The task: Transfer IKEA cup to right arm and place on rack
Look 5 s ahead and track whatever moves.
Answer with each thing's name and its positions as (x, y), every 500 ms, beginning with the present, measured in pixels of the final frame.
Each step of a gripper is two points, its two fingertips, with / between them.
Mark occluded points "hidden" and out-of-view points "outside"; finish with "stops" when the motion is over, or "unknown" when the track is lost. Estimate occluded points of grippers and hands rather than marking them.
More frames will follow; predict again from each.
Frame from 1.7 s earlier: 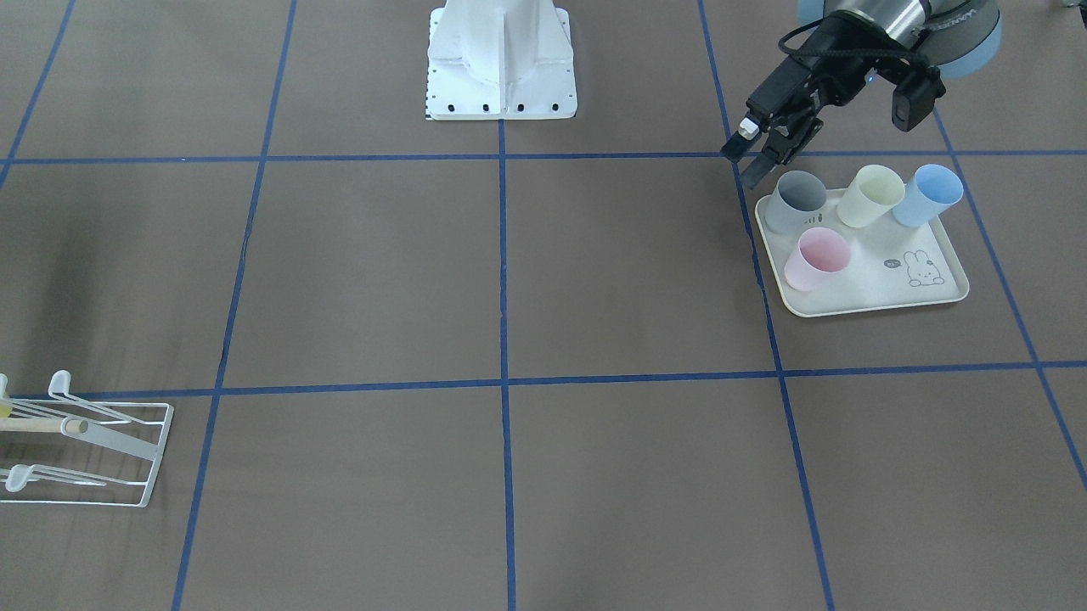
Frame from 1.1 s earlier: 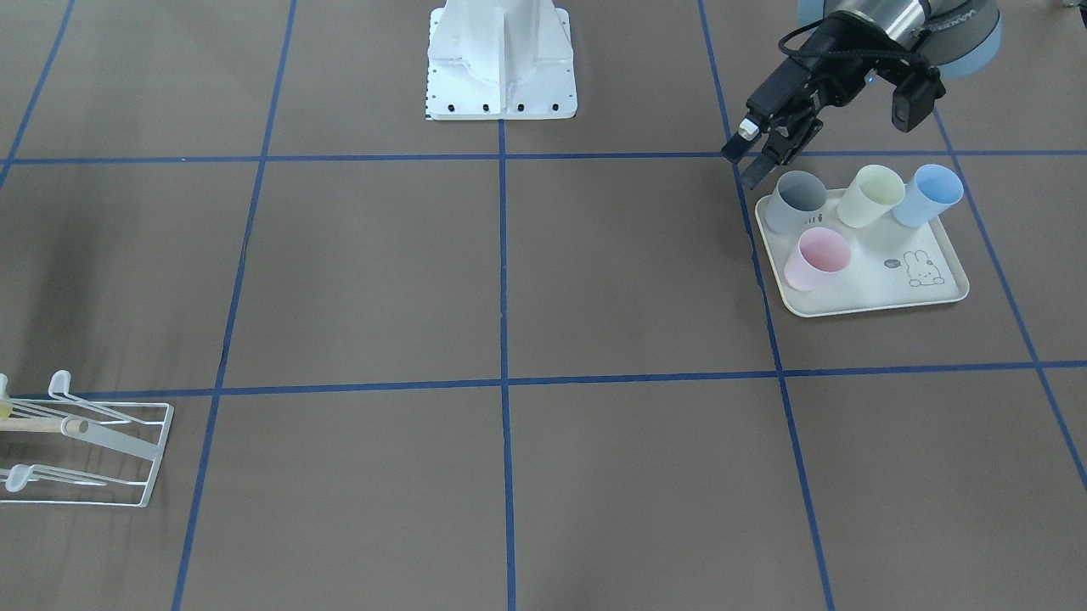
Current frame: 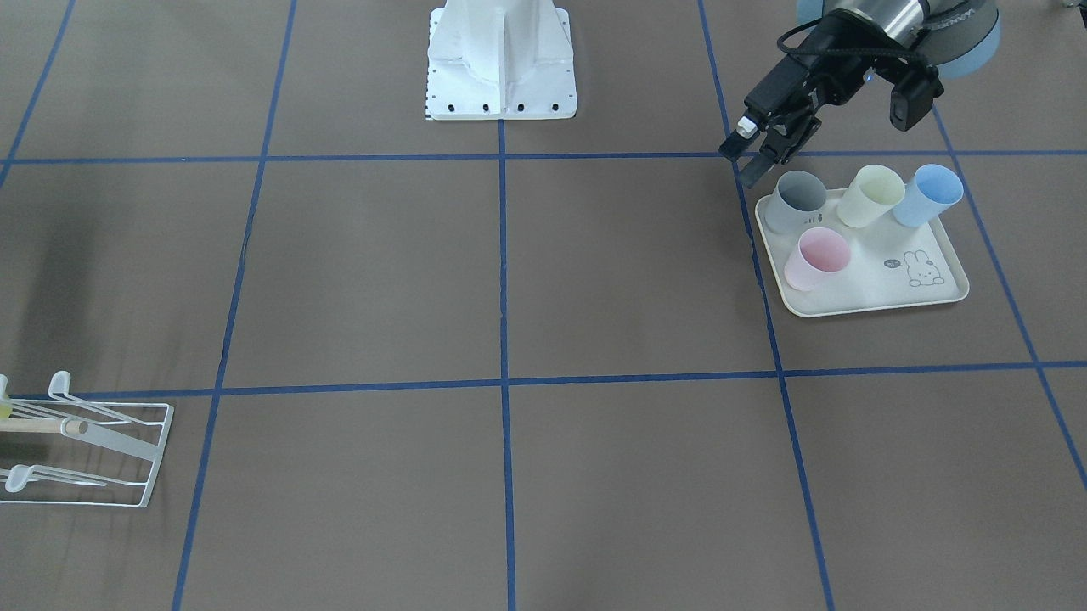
pink cup: (817, 258) (817, 258) (817, 258) (817, 258) (817, 258) (817, 258) (817, 258) (817, 258) (817, 258) (817, 258) (850, 253)
robot's left gripper: (742, 183)/(725, 158) (754, 184)/(735, 160) (851, 184)/(815, 165) (914, 165)/(865, 150) (897, 202)/(845, 187) (892, 234)/(839, 221) (887, 253)/(838, 243) (876, 265)/(835, 257) (866, 266)/(828, 258) (849, 262)/(827, 257) (874, 254)/(872, 253)
robot's right gripper: outside outside outside (78, 308)/(19, 343) (165, 282)/(117, 316) (199, 266)/(155, 300) (206, 263)/(162, 299) (209, 263)/(164, 299) stops

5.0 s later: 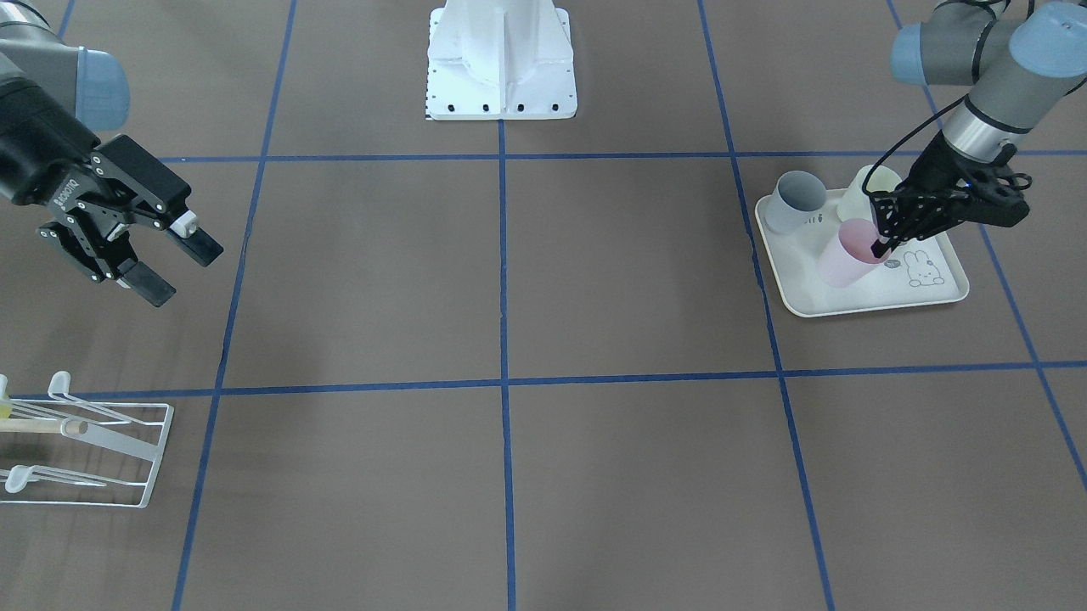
pink cup: (851, 253) (842, 277) (832, 300) (770, 245) (710, 198) (655, 173) (600, 148) (579, 147) (558, 146) (548, 146) (543, 147)
robot's left gripper: (876, 254)/(874, 253) (911, 271)/(910, 271) (857, 288)/(856, 289) (781, 253)/(780, 253) (708, 184)/(708, 183) (654, 151)/(655, 150) (596, 150)/(598, 150) (568, 157)/(569, 157) (554, 150)/(556, 150) (544, 146)/(545, 146) (540, 147)/(543, 146)
robot's right gripper: (217, 259)/(172, 297) (292, 247)/(246, 287) (434, 229)/(387, 268) (526, 181)/(485, 225) (546, 138)/(514, 192) (545, 124)/(518, 185) (546, 129)/(522, 190) (547, 130)/(524, 190) (548, 130)/(525, 191) (549, 129)/(526, 190) (552, 145)/(534, 189)

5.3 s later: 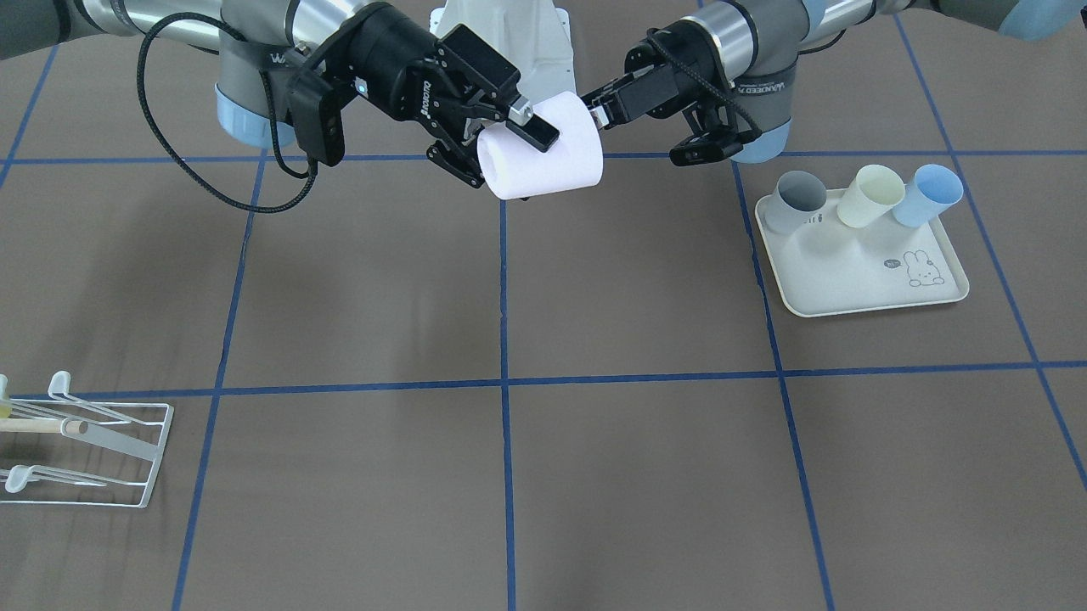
pink cup: (540, 148) (497, 169) (375, 218) (191, 289) (47, 340) (8, 344) (3, 351) (5, 361) (7, 372) (10, 383) (19, 389)
robot's left gripper: (533, 145)/(560, 136) (542, 146)/(572, 125) (573, 162)/(593, 139) (628, 190)/(637, 162) (657, 191)/(666, 164) stops
robot's right gripper: (551, 146)/(533, 190) (523, 155)/(507, 202) (388, 237)/(371, 277) (173, 318)/(143, 345) (39, 347)/outside outside outside outside outside (3, 389)/outside (35, 388)/outside

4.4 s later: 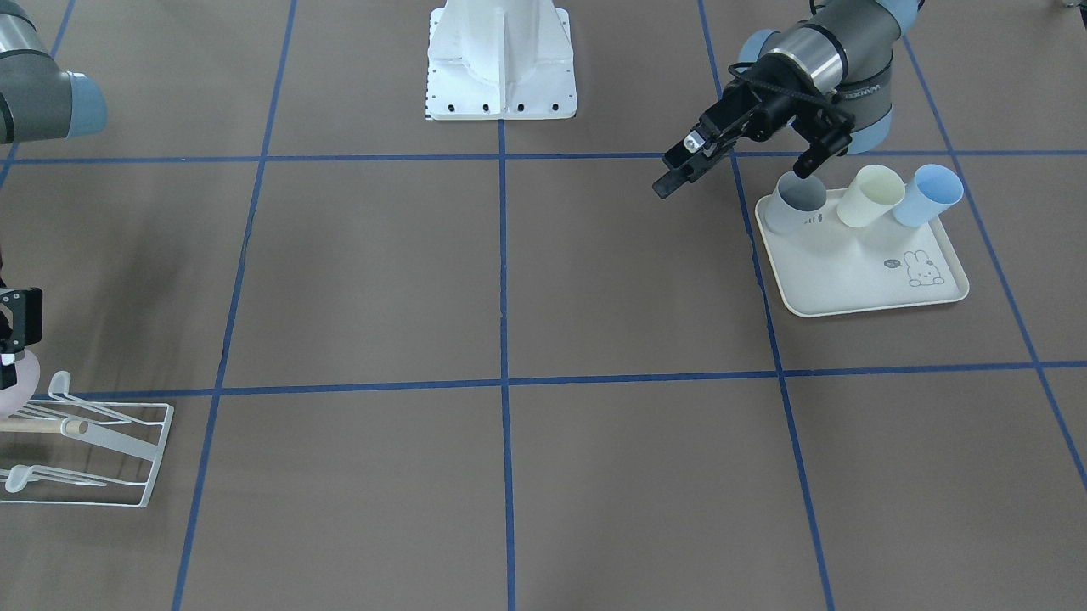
pink cup: (8, 382) (18, 388) (28, 394) stops
robot's left gripper: (658, 192)/(666, 165) (659, 193)/(667, 167) (664, 197)/(672, 172) (679, 199)/(677, 173) (797, 211)/(773, 188) (942, 191)/(898, 170) (1018, 177)/(959, 163) (1040, 179)/(978, 168) (1034, 185)/(974, 173) (1006, 189)/(949, 175) (982, 199)/(932, 185)
robot's right gripper: (2, 388)/outside (32, 388)/outside (58, 377)/outside (58, 354)/outside (61, 303)/outside (123, 267)/(60, 297) (175, 257)/(121, 287) (200, 251)/(148, 282) stops

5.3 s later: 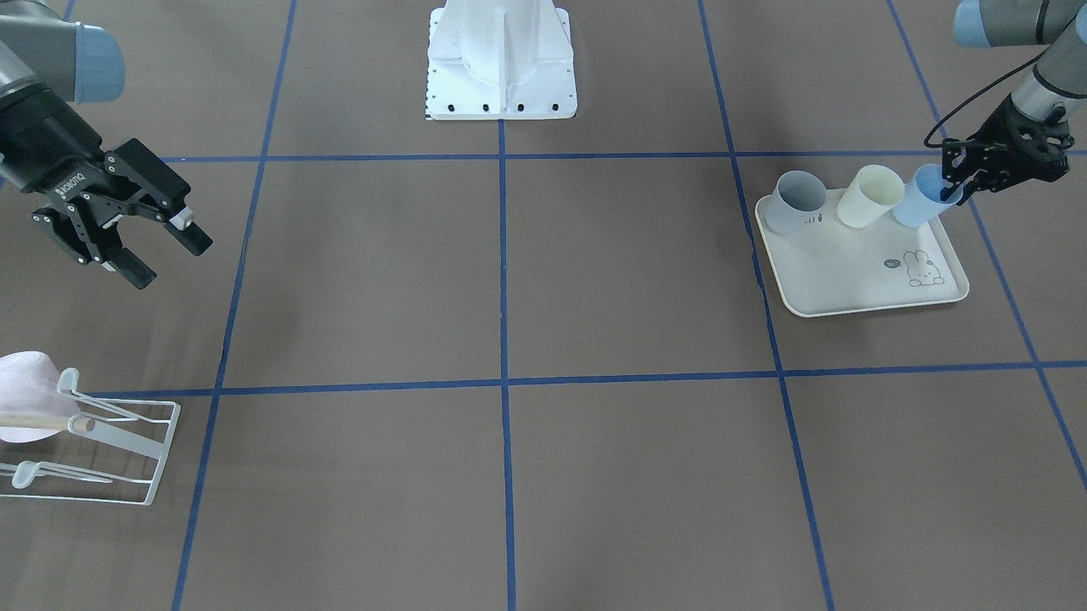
light blue cup: (927, 195) (969, 210) (1010, 225) (983, 249) (926, 278) (829, 248) (745, 222) (696, 208) (641, 205) (585, 201) (563, 191)
robot's left gripper: (962, 201)/(942, 195) (968, 187)/(966, 187) (1035, 208)/(1033, 208) (1061, 253)/(1058, 253) (953, 268)/(951, 269) (811, 245)/(810, 245) (751, 222)/(752, 221) (678, 214)/(679, 214) (608, 210)/(609, 210) (576, 207)/(577, 206) (559, 195)/(560, 195)
robot's right gripper: (206, 251)/(154, 282) (210, 250)/(157, 282) (226, 246)/(173, 279) (252, 243)/(199, 277) (320, 237)/(271, 271) (400, 207)/(360, 246) (481, 160)/(450, 206) (518, 137)/(491, 186) (538, 148)/(509, 195) (546, 155)/(516, 200) (545, 158)/(516, 204)

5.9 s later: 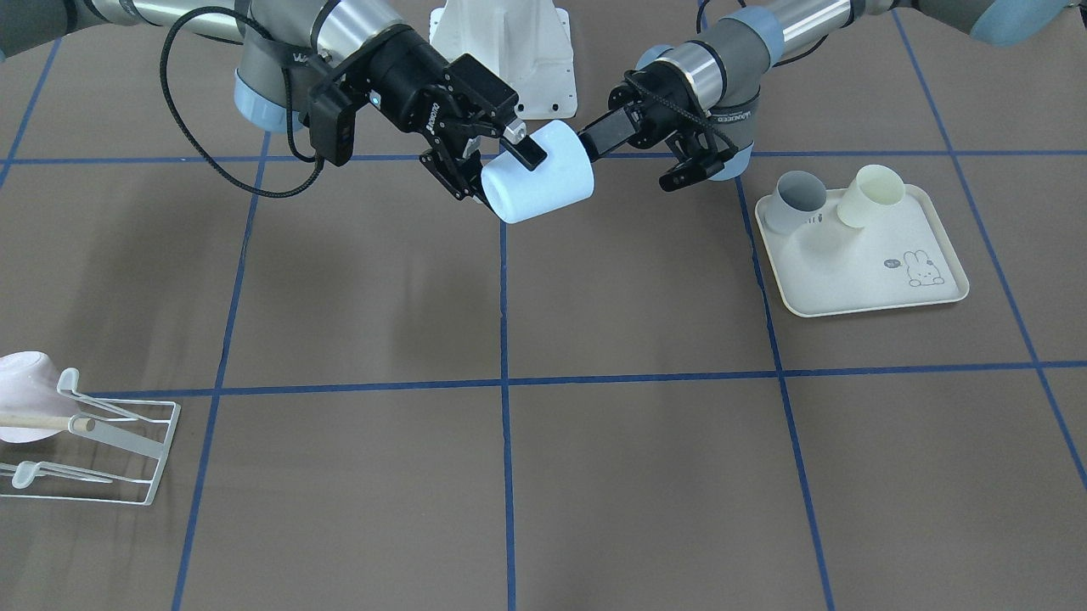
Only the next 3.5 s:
light blue cup: (537, 171) (532, 171) (530, 173) (512, 185) (389, 264) (267, 342) hidden hidden
robot's left gripper: (537, 178)/(538, 177) (531, 174)/(532, 173) (530, 173)/(533, 171) (532, 172)/(559, 150) (562, 165)/(591, 138) (655, 183)/(678, 154) (744, 185)/(735, 152) (834, 187)/(809, 156)
robot's right gripper: (538, 166)/(509, 212) (541, 166)/(512, 210) (539, 176)/(521, 209) (532, 183)/(517, 217) (460, 226)/(447, 261) (286, 353)/(260, 375) (115, 431)/(60, 445) outside

